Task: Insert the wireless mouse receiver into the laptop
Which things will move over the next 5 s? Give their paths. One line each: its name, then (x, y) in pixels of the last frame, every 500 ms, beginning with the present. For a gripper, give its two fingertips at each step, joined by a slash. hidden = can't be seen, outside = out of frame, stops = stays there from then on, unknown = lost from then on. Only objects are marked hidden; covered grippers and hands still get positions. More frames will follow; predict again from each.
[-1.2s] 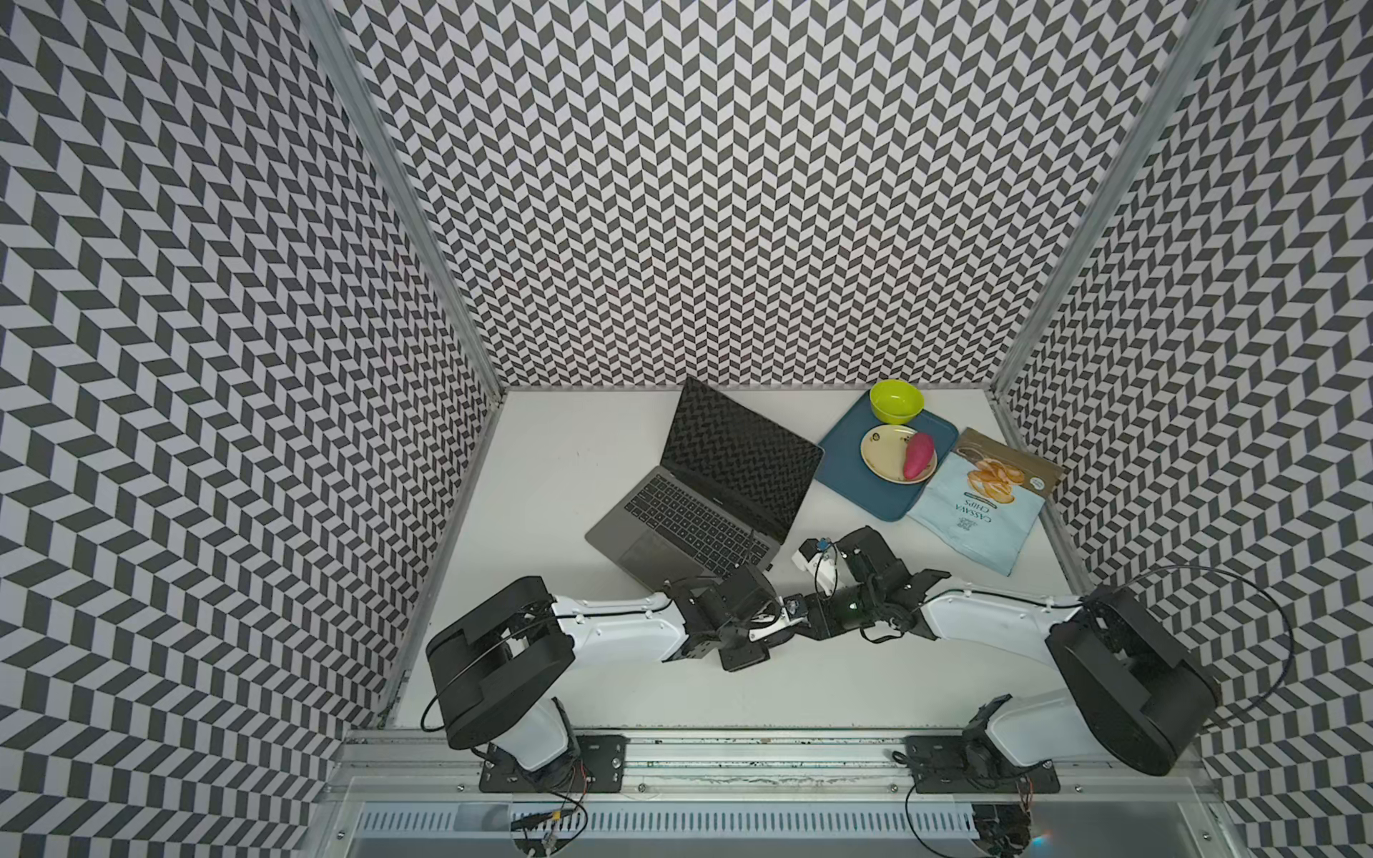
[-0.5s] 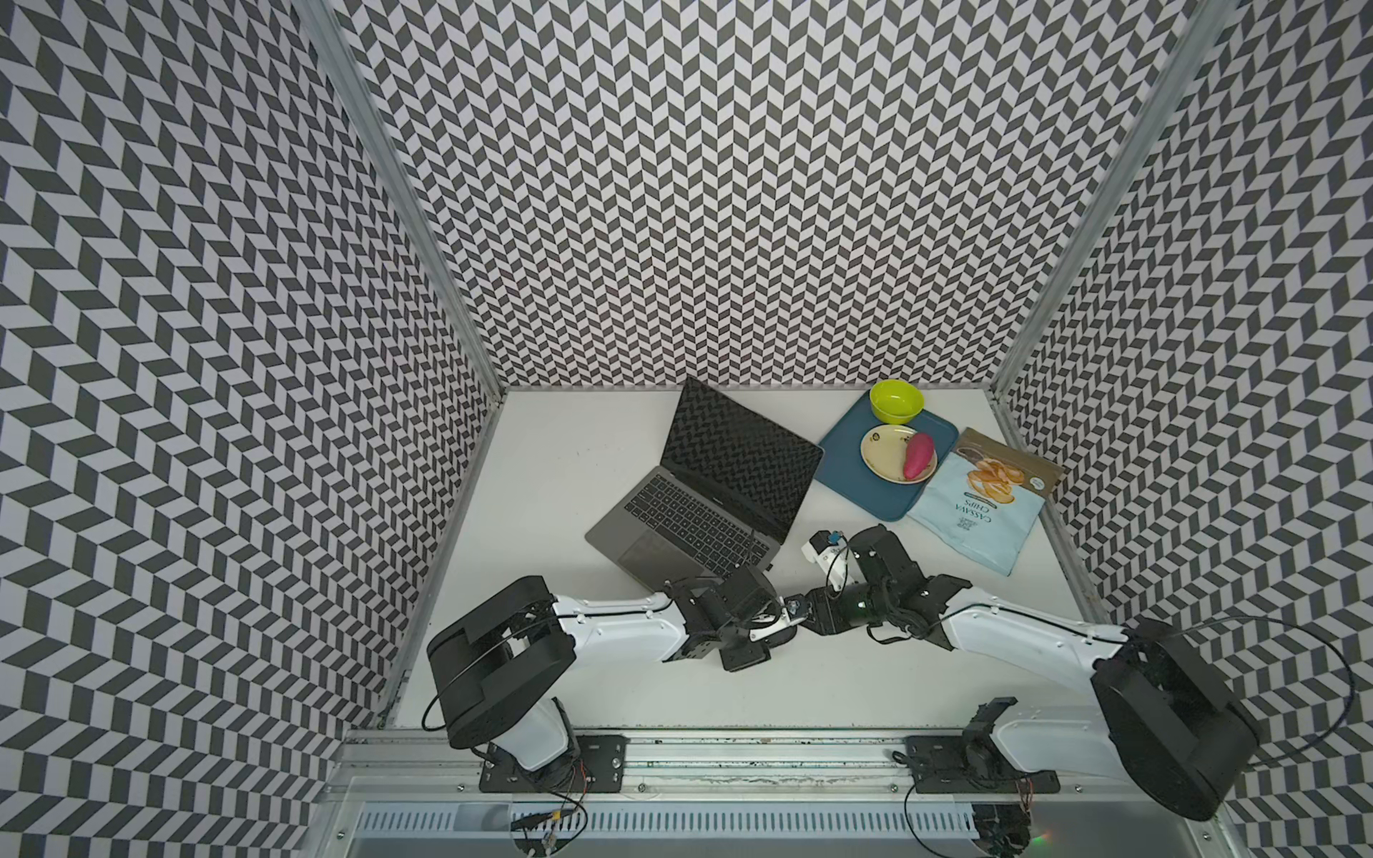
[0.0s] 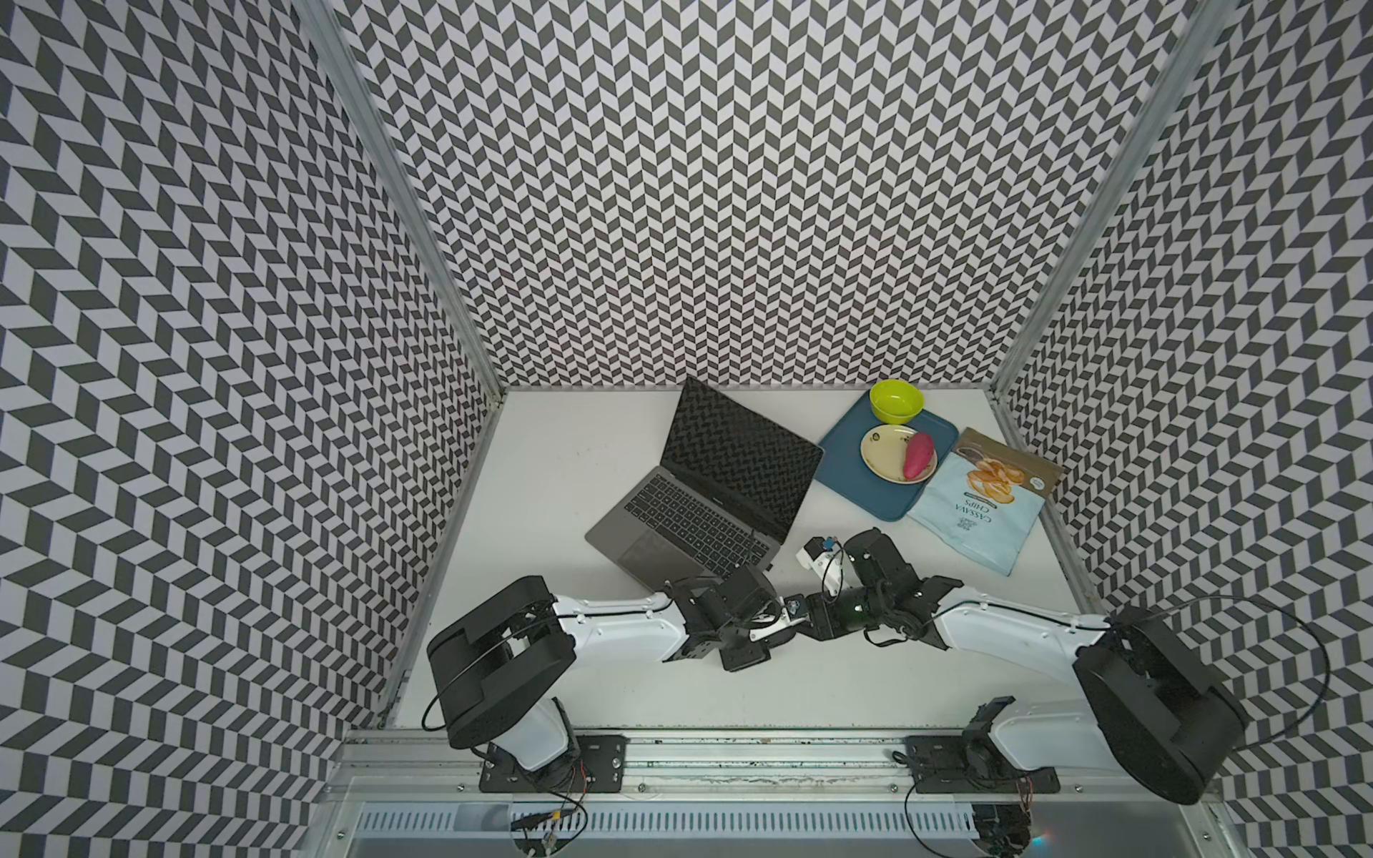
robot's right gripper: (784, 625)/(793, 622) (782, 626)/(791, 623) (787, 623)/(800, 619) (785, 640)/(804, 636) (775, 649)/(792, 645) (772, 653)/(784, 650) (765, 657)/(777, 653) (764, 645)/(785, 641) (789, 622)/(812, 618) (798, 630)/(808, 629) (794, 633)/(802, 632)

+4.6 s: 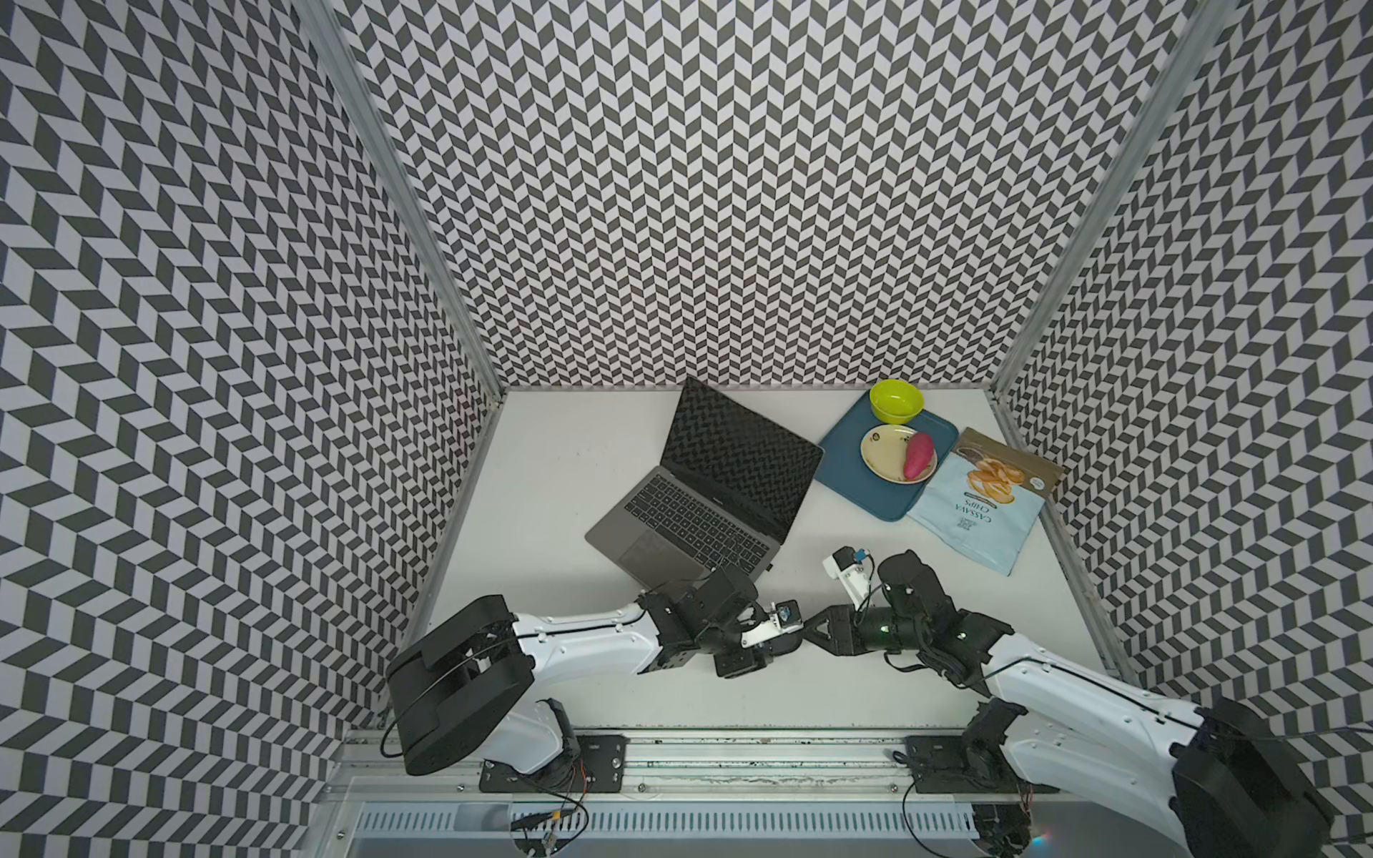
black wireless mouse: (777, 637) (777, 637) (777, 637) (776, 628) (776, 605) (775, 582) (781, 586) (794, 590) (807, 571) hidden (777, 633)
robot's left gripper: (761, 622)/(770, 659) (762, 623)/(770, 660) (760, 624)/(768, 661) (756, 627)/(764, 664) (753, 630)/(761, 667) (755, 567)/(772, 600) (776, 576)/(785, 615) (782, 590)/(787, 630) (668, 527)/(710, 553) (623, 518)/(671, 525) (580, 508)/(634, 504)
robot's right gripper: (797, 631)/(807, 630) (794, 634)/(801, 633) (790, 637)/(797, 636) (785, 642)/(792, 641) (780, 646)/(788, 644) (806, 586)/(829, 569) (799, 614)/(800, 555) (777, 616)/(773, 577) (778, 574)/(796, 539) (773, 633)/(778, 596) (762, 624)/(782, 565)

